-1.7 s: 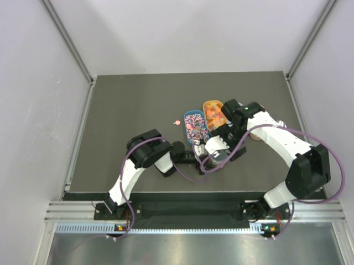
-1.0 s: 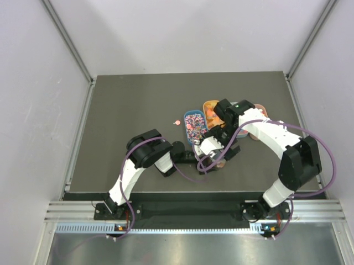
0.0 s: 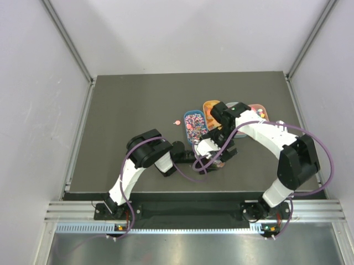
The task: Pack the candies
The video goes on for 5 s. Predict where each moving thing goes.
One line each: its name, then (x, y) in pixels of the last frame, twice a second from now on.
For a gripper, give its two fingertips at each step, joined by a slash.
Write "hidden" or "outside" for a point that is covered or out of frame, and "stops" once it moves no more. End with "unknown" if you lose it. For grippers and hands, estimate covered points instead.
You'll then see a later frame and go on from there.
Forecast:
robot's right gripper: (226, 159)/(212, 145) (223, 159)/(214, 144) (219, 160)/(216, 144) (216, 160)/(219, 145) (211, 161)/(218, 145) (214, 163)/(219, 144) (215, 163)/(220, 143) (228, 140)/(221, 120) (227, 158)/(211, 143) (226, 157)/(209, 144) (225, 158)/(209, 146)

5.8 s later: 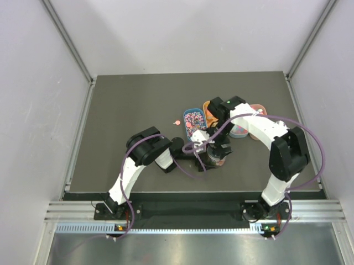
robot's right gripper: (220, 159)/(209, 145) (213, 162)/(207, 148) (222, 161)/(213, 143) (227, 158)/(216, 141) (226, 157)/(216, 142) (224, 156)/(216, 142) (222, 158)/(221, 143) (219, 159)/(222, 144) (223, 162)/(221, 143) (223, 159)/(214, 142) (222, 160)/(212, 142)

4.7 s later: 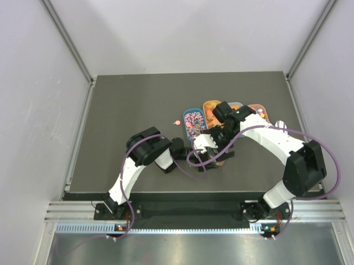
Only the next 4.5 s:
robot's left gripper: (215, 150)/(217, 166) (215, 150)/(217, 166) (215, 150)/(217, 166) (215, 150)/(217, 166) (215, 150)/(217, 166) (216, 150)/(217, 166) (216, 150)/(217, 166) (214, 151)/(215, 166) (211, 152)/(212, 169) (203, 153)/(204, 169)
robot's right gripper: (222, 160)/(212, 142) (222, 160)/(211, 143) (221, 159)/(212, 144) (218, 159)/(212, 144) (211, 159)/(211, 144) (211, 162)/(212, 144) (214, 162)/(212, 142) (222, 137)/(231, 119) (226, 128)/(239, 113) (228, 128)/(240, 113)

